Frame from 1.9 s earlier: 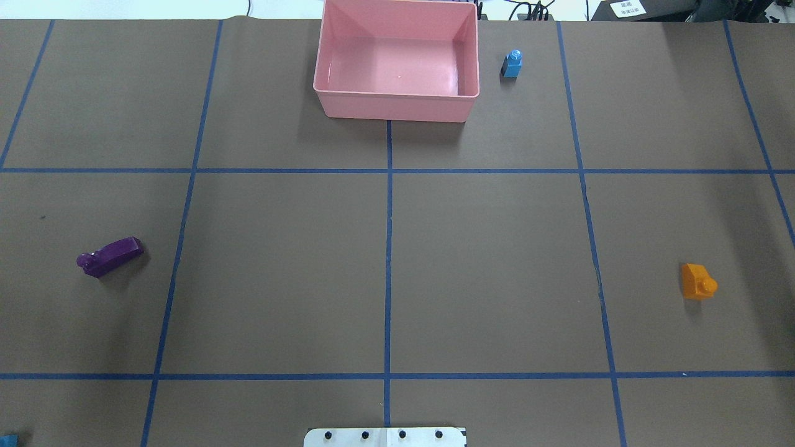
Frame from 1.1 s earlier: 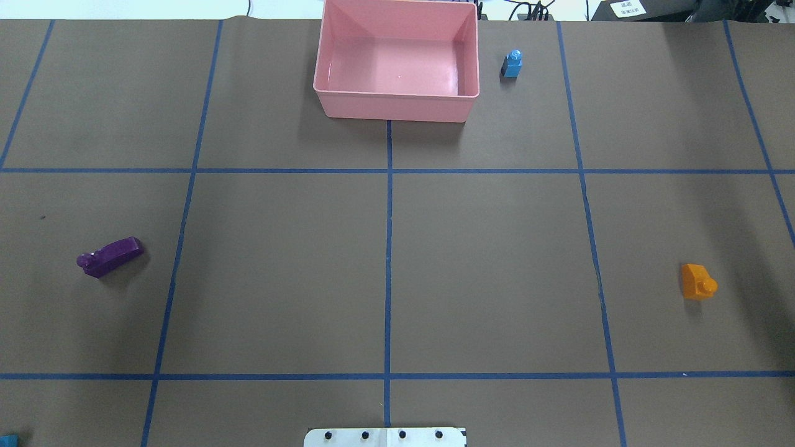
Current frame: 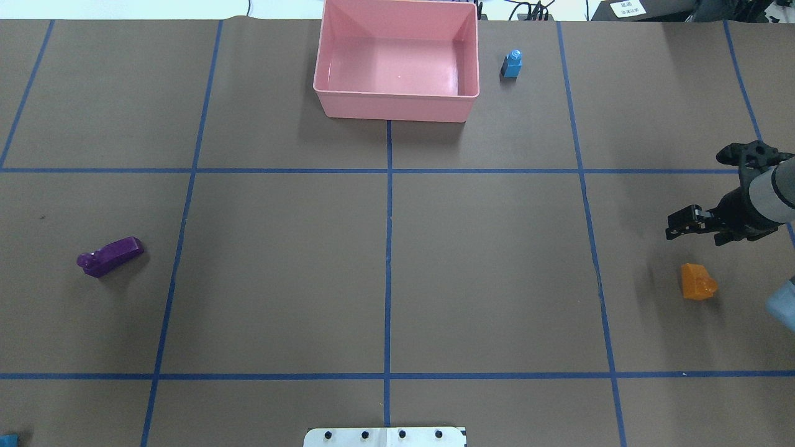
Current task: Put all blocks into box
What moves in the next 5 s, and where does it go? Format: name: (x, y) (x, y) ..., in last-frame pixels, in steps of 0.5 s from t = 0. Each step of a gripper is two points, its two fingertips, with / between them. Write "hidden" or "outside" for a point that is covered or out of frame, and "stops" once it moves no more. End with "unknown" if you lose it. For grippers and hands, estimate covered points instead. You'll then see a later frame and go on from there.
orange block: (698, 281) (697, 281) (693, 285) (702, 274) (722, 223) (707, 162) (637, 83) (562, 26) (520, 10) (504, 12) (490, 13)
robot's left gripper: outside outside outside outside outside (38, 189)/(74, 210) (66, 213)/(98, 242) (80, 232)/(109, 264) (86, 242)/(114, 273) (85, 244)/(112, 273) (91, 253)/(113, 277)
robot's right gripper: (667, 235)/(713, 240) (665, 268)/(711, 272) (673, 280)/(698, 282) (687, 275)/(705, 277) (716, 221)/(733, 224) (690, 149)/(708, 153) (618, 65)/(637, 71) (547, 9)/(566, 17) outside/(526, 2) (493, 4)/(510, 11) (476, 6)/(493, 11)

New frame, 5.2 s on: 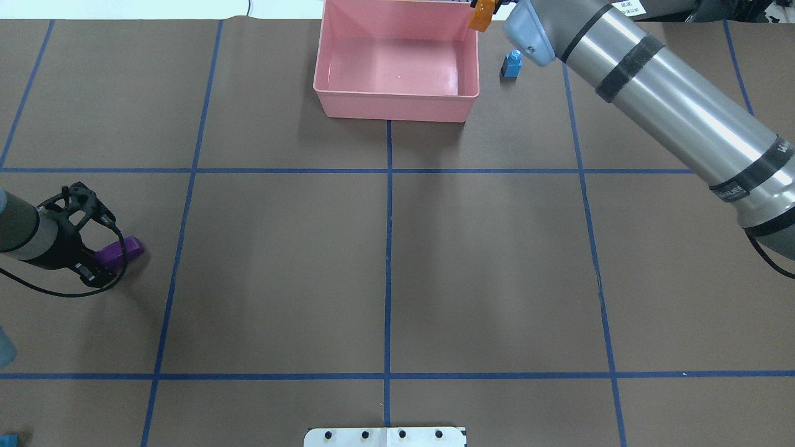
orange block: (483, 12) (478, 10) (458, 41) (445, 81) (440, 86) stops
purple block: (111, 256) (116, 265) (109, 247) (119, 207) (173, 146) (261, 57) (331, 20) (364, 23) (360, 37) (369, 66) (380, 84)
robot's left gripper: (93, 255)/(113, 277) (99, 268)/(110, 278) (90, 256)/(102, 265) (95, 220)/(108, 227) (170, 154)/(185, 156) (255, 68)/(272, 68) (331, 23)/(348, 21) (354, 41)/(370, 41) (348, 58)/(363, 58) (343, 60)/(368, 61) (335, 55)/(377, 56)
robot's right gripper: (474, 5)/(491, 11) (469, 1)/(486, 6) (449, 35)/(465, 38) (438, 41)/(472, 48) (479, 15)/(527, 22) (575, 28)/(624, 22) (598, 46)/(643, 39) (572, 52)/(615, 47) (526, 53)/(567, 52) (505, 58)/(543, 57) (500, 67)/(534, 65)

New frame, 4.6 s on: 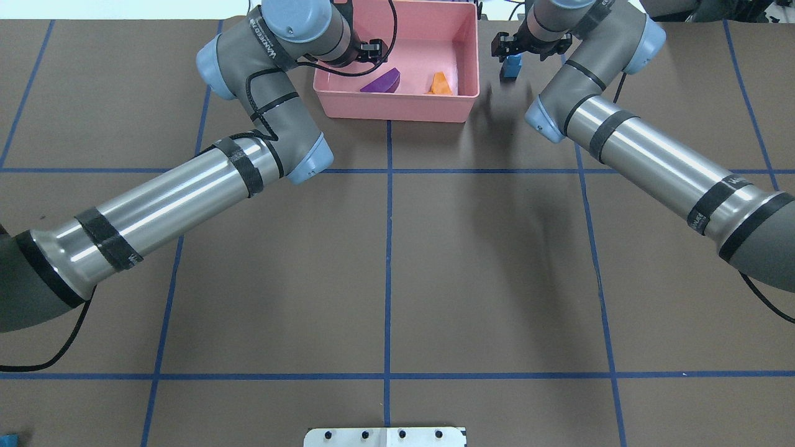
small blue block: (512, 65) (512, 65) (512, 63) (514, 41) (496, 2) (457, 24) (437, 65) stops
robot's left gripper: (338, 59)/(373, 60) (335, 54)/(378, 55) (336, 49)/(380, 50) (318, 45)/(363, 45) (237, 43)/(287, 46) (141, 105)/(192, 116) (56, 164)/(110, 177) outside/(35, 234) outside/(36, 299) outside/(56, 379) outside/(22, 422)
robot's right gripper: (503, 59)/(540, 58) (500, 69)/(533, 67) (507, 70)/(523, 69) (509, 37)/(524, 36) outside (440, 20)/(457, 21) (409, 30)/(452, 36) (419, 11)/(466, 21) (519, 47)/(573, 53) (667, 99)/(728, 88) (736, 122)/outside

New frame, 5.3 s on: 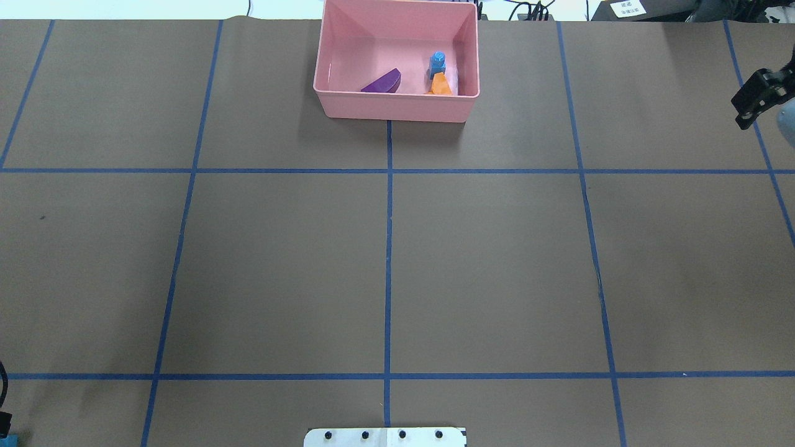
long blue block: (6, 443) hidden hidden hidden (15, 443) hidden hidden (139, 342) (176, 254) (193, 206) (239, 150)
robot's left gripper: outside/(3, 433) outside outside outside outside outside (49, 427)/(67, 423) (145, 318)/(162, 312) (173, 232)/(190, 225) (188, 189)/(204, 181) (239, 128)/(254, 117)
robot's right gripper: (747, 131)/outside (762, 146)/outside (767, 148)/outside (769, 149)/outside (774, 151)/outside outside outside outside outside outside outside

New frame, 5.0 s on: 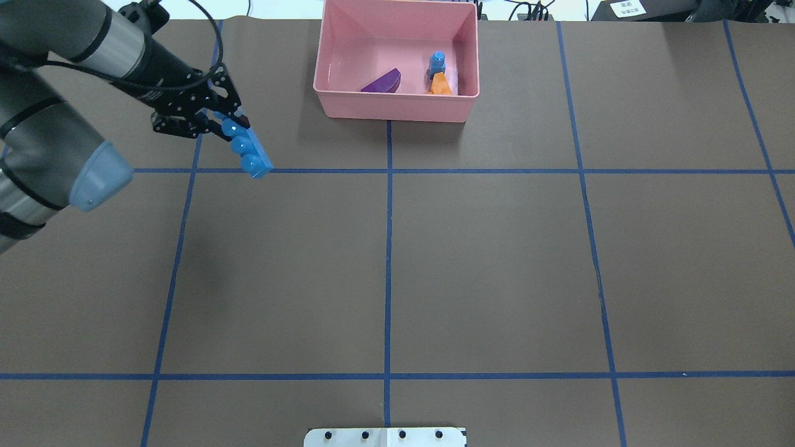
long blue block: (244, 144) (296, 72) (340, 29) (385, 35) (416, 77) stops
green block: hidden hidden hidden hidden hidden hidden hidden (670, 38) (590, 34) (469, 28) (463, 53)
robot's left gripper: (243, 123)/(258, 112) (287, 65)/(302, 53) (331, 19)/(343, 5) (365, 15)/outside (368, 44)/(396, 2) (364, 52)/(392, 11) (348, 58)/(376, 18) (266, 27)/outside (92, 36)/(144, 28) outside/(40, 56) outside/(29, 58)
robot's right gripper: outside outside outside outside outside outside outside (731, 45)/(752, 39) (553, 12)/(571, 12) (461, 22)/(478, 22) (423, 36)/(457, 38)

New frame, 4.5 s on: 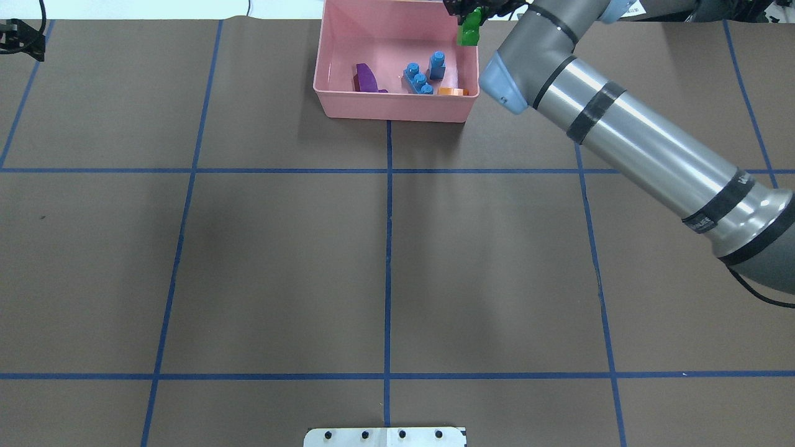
green block: (470, 27) (463, 53) (457, 79) stops
robot's left gripper: outside/(41, 56) outside/(29, 57) outside/(26, 64) outside/(10, 96) outside outside outside outside outside outside outside
robot's right gripper: (462, 21)/(479, 21) (423, 36)/(457, 38) (442, 19)/(489, 18) (593, 21)/(644, 15) (771, 97)/outside outside outside outside outside outside outside

